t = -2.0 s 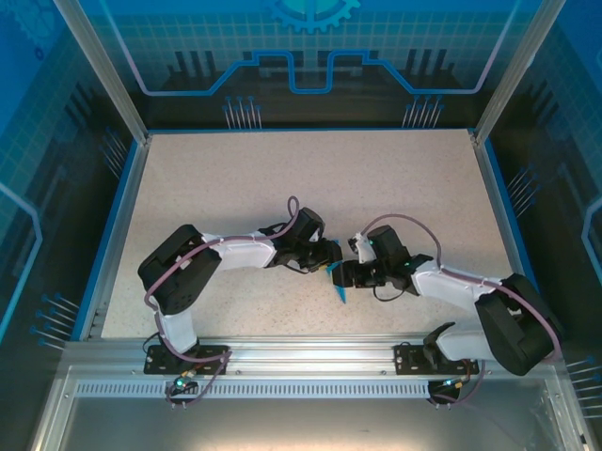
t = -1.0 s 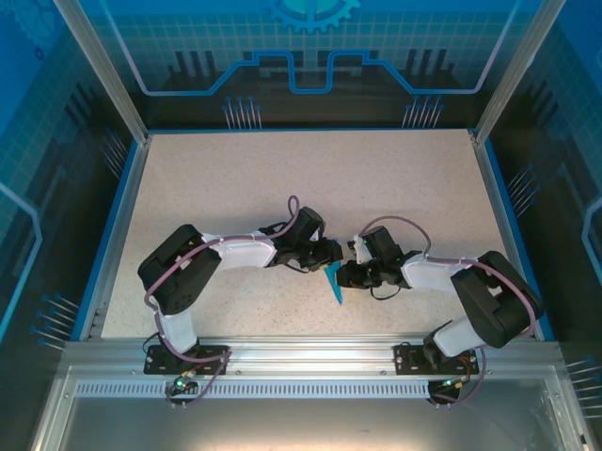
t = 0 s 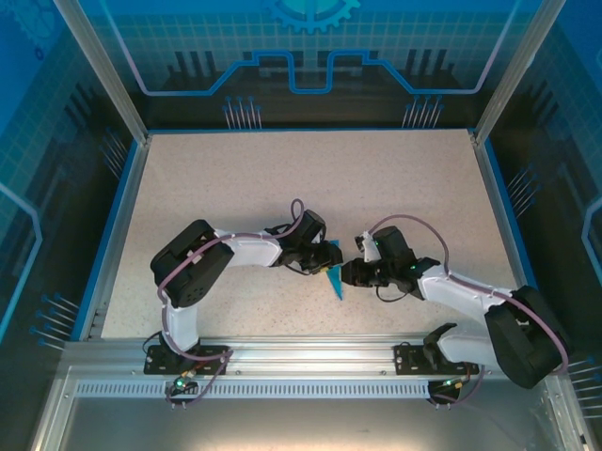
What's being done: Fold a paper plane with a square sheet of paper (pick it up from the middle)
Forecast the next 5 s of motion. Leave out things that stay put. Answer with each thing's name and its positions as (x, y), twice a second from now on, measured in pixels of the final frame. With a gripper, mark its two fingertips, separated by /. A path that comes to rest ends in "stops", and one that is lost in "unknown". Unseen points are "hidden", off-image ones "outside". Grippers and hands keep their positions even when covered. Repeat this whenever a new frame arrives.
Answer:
robot's left gripper: (331, 267)/(340, 263) (331, 267)/(341, 263) (333, 269)/(342, 265) (333, 270)/(342, 266) (333, 270)/(342, 266) (333, 270)/(342, 266) (333, 270)/(342, 266) (328, 252)/(341, 247) (328, 259)/(340, 254) (330, 261)/(342, 257) (320, 245)/(332, 241)
robot's right gripper: (340, 275)/(343, 275) (333, 289)/(335, 289) (336, 295)/(338, 296) (339, 308)/(342, 308) (345, 303)/(348, 303) (337, 293)/(340, 293) (335, 294)/(338, 295) stops

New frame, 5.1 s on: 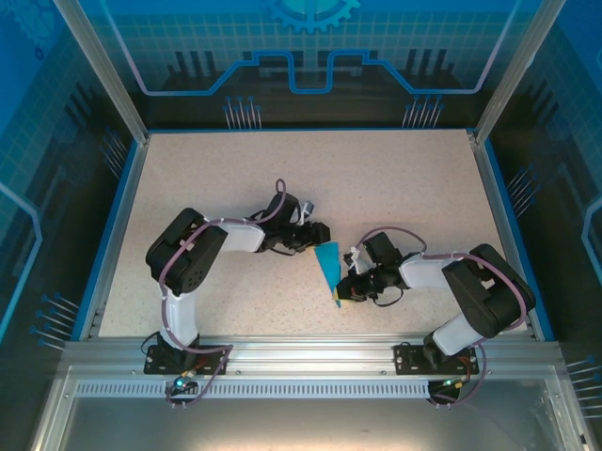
robot's left gripper: (319, 243)/(330, 239) (312, 230)/(324, 225) (332, 260)/(341, 257) (318, 258)/(333, 253) (305, 272)/(319, 267) (304, 274)/(317, 270) (309, 274)/(310, 273) (302, 272)/(318, 266) (310, 269)/(311, 269) (302, 270)/(303, 270) (303, 269)/(303, 269)
robot's right gripper: (336, 298)/(336, 298) (335, 297)/(336, 298) (334, 297)/(336, 297) (351, 272)/(361, 273) (349, 278)/(361, 280) (334, 277)/(345, 278) (333, 275)/(345, 276) (335, 271)/(347, 271) (333, 270)/(347, 271) (326, 273)/(339, 273) (321, 274)/(336, 273)

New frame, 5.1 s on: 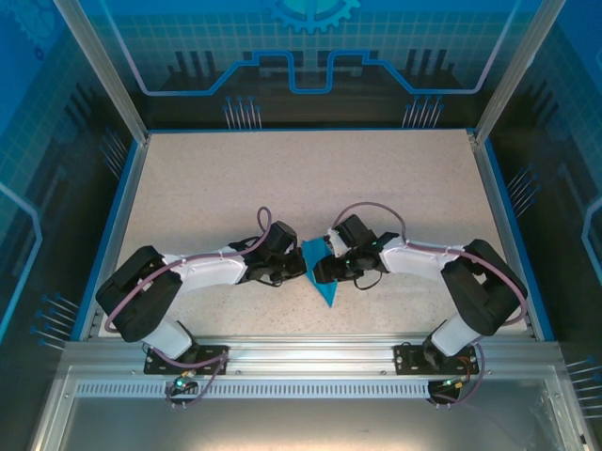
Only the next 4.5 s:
blue folded paper plane: (320, 268) (319, 268) (321, 261) (323, 256) stops
robot's left gripper: (303, 270)/(303, 269) (301, 272)/(302, 271) (280, 261)/(294, 256) (248, 267)/(269, 258) (219, 262)/(250, 250) (192, 251)/(226, 240) (175, 244)/(208, 231) (172, 230)/(206, 219) (184, 226)/(216, 220) (193, 217)/(224, 214)
robot's right gripper: (317, 278)/(331, 276) (319, 279)/(322, 278) (327, 259)/(328, 259) (319, 261)/(334, 259) (344, 230)/(378, 228) (412, 228)/(446, 234) (406, 222)/(437, 224) (392, 214)/(422, 211) (391, 208)/(424, 206) (391, 208)/(423, 206)

